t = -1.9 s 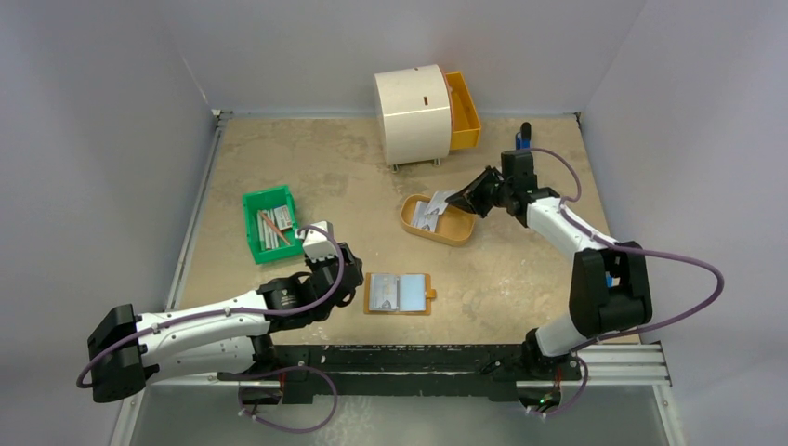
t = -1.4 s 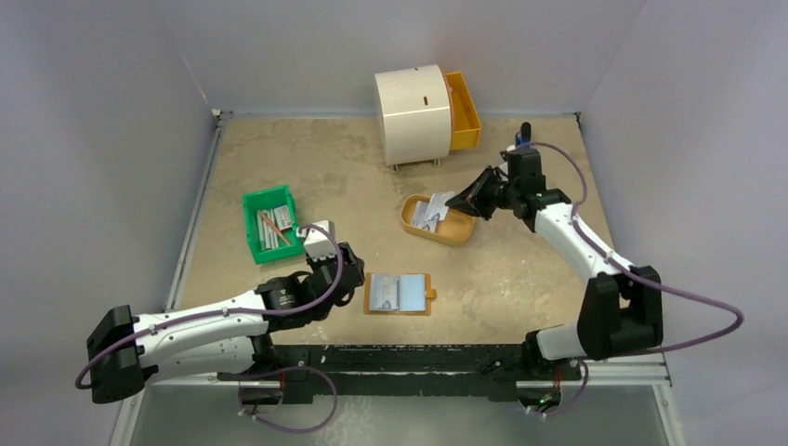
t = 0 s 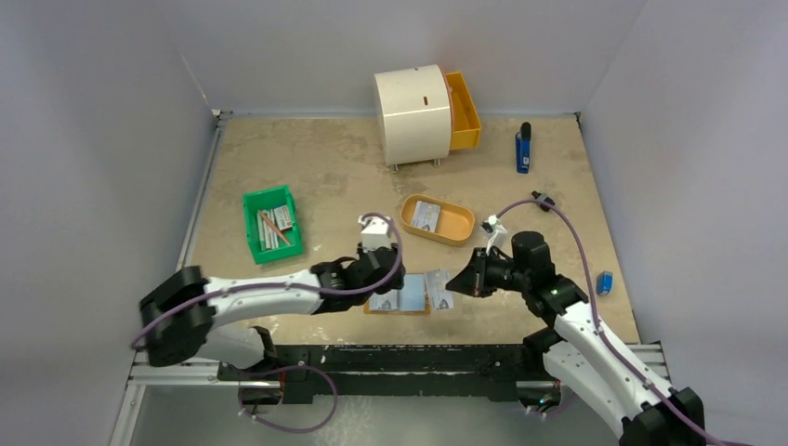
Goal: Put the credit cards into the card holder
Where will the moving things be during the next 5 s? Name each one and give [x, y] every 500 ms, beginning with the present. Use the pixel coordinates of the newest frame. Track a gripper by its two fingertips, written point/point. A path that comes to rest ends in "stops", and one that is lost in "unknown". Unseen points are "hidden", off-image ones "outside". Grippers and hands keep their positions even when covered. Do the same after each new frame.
silver credit card: [440, 288] [428, 290] [427, 283] [428, 283] [428, 281] [429, 278] [432, 278] [444, 271] [457, 263] [461, 261] [449, 271]
silver credit card: [384, 292] [384, 292] [384, 292] [384, 292] [384, 292] [387, 285] [403, 251] [412, 237] [420, 223] [426, 216] [430, 217]
robot's left gripper: [388, 268]/[404, 269] [369, 253]/[382, 252] [400, 258]/[408, 262] [403, 259]/[408, 264] [409, 263]/[412, 266] [418, 268]/[419, 269] [395, 251]/[396, 252] [393, 198]/[395, 198] [429, 204]/[430, 204] [425, 205]/[427, 205] [408, 196]/[421, 196]
robot's right gripper: [447, 285]/[447, 285] [438, 285]/[438, 285] [436, 278]/[436, 278] [439, 278]/[439, 278] [439, 276]/[439, 276] [439, 272]/[439, 272] [439, 272]/[439, 272] [454, 242]/[454, 242] [469, 254]/[469, 254] stops

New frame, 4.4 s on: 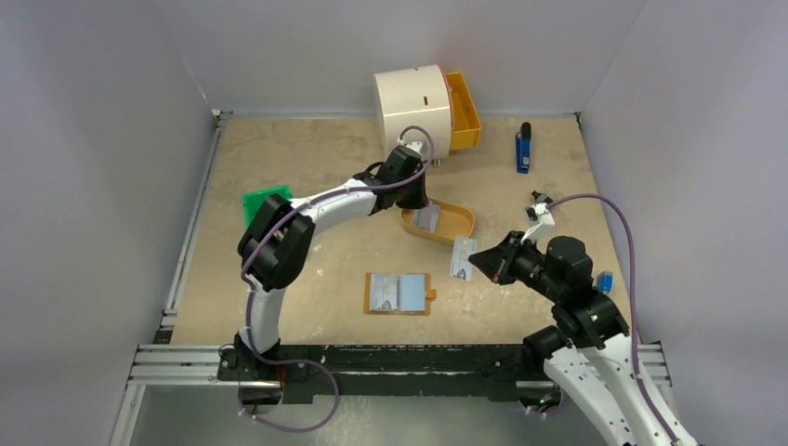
silver credit card: [463, 259] [452, 269] [442, 278] [443, 285] [443, 291] [442, 295] [443, 303] [443, 297] [446, 293] [444, 298] [439, 306]
robot's left gripper: [426, 204]/[428, 204] [415, 204]/[425, 205] [388, 231]/[401, 233] [392, 277]/[405, 281] [406, 288]/[419, 293] [410, 285]/[415, 287] [406, 284]/[413, 287] [398, 282]/[418, 290] [404, 286]/[423, 295] [414, 288]/[416, 288] [414, 287]/[416, 287]
robot's right gripper: [470, 255]/[470, 255] [468, 254]/[468, 254] [446, 275]/[446, 275] [445, 287]/[445, 287] [449, 286]/[449, 286] [448, 289]/[448, 289] [447, 297]/[447, 297] [446, 298]/[446, 298] [451, 288]/[451, 288] [450, 288]/[450, 288] [442, 300]/[442, 300]

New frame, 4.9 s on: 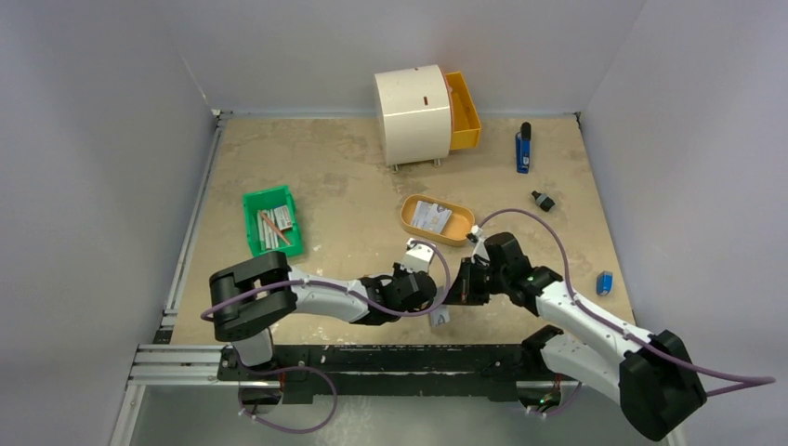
silver credit card: [440, 306] [437, 306] [432, 308] [431, 308] [431, 308] [430, 308] [423, 303] [416, 299] [408, 295] [411, 295] [421, 298]
robot's left gripper: [414, 287]/[416, 287] [415, 287]/[416, 287] [412, 288]/[414, 288] [397, 290]/[408, 295] [401, 289]/[402, 290] [401, 289]/[403, 289] [393, 286]/[400, 289] [383, 275]/[399, 278] [387, 281]/[402, 284] [395, 287]/[397, 288] [399, 292]/[405, 295]
robot's right gripper: [443, 300]/[443, 300] [441, 301]/[441, 301] [436, 302]/[436, 302] [435, 301]/[435, 301] [435, 302]/[435, 302] [434, 304]/[434, 304] [428, 302]/[428, 302] [418, 291]/[418, 291] [412, 291]/[412, 291] [413, 292]/[413, 292] [432, 298]/[432, 298]

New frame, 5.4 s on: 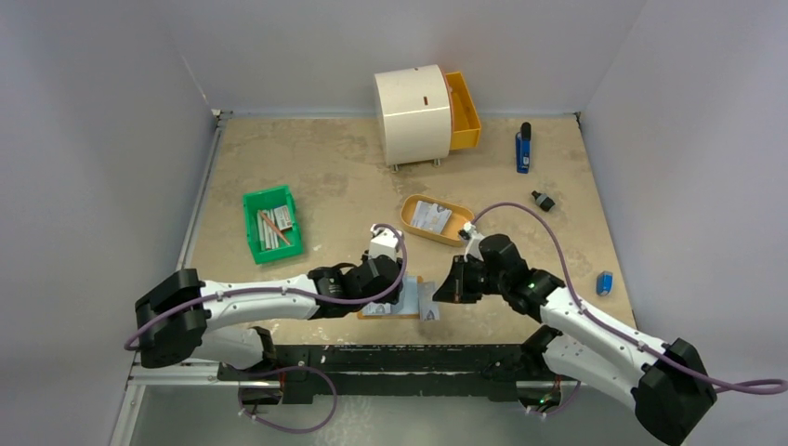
silver credit card: [428, 301] [425, 298] [426, 308] [427, 311] [427, 314] [424, 312] [416, 304] [403, 295] [392, 296] [399, 292] [404, 299]
robot's left gripper: [387, 281]/[401, 285] [383, 278]/[396, 282] [382, 281]/[394, 284] [380, 284]/[391, 287] [380, 285]/[390, 288] [381, 286]/[391, 289] [376, 279]/[387, 282] [373, 268]/[385, 270] [376, 275]/[386, 277] [372, 286]/[378, 287] [372, 285]/[377, 286]
robot's right gripper: [434, 297]/[434, 297] [430, 296]/[430, 296] [430, 303]/[430, 303] [431, 306]/[431, 306] [433, 309]/[433, 309] [428, 304]/[428, 304] [421, 299]/[421, 299] [408, 289]/[408, 289] [395, 290]/[395, 290] [403, 285]/[403, 285] [409, 294]/[409, 294]

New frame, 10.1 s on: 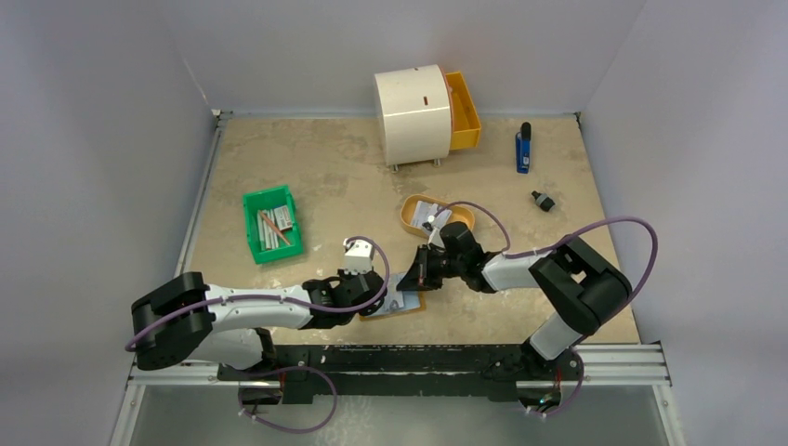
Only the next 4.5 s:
robot's left gripper: [367, 290]/[372, 290] [356, 289]/[362, 289] [349, 295]/[352, 295] [357, 294]/[359, 294] [358, 293]/[360, 293] [360, 294]/[363, 294] [361, 296]/[363, 296] [354, 291]/[362, 290] [343, 265]/[360, 264] [342, 259]/[360, 258]
robot's right gripper: [397, 287]/[397, 287] [397, 289]/[397, 289] [396, 288]/[396, 288] [393, 292]/[393, 292] [389, 293]/[389, 293] [388, 294]/[393, 295] [384, 299]/[391, 300] [381, 277]/[408, 275] [416, 243]/[448, 236] [445, 207]/[469, 213]

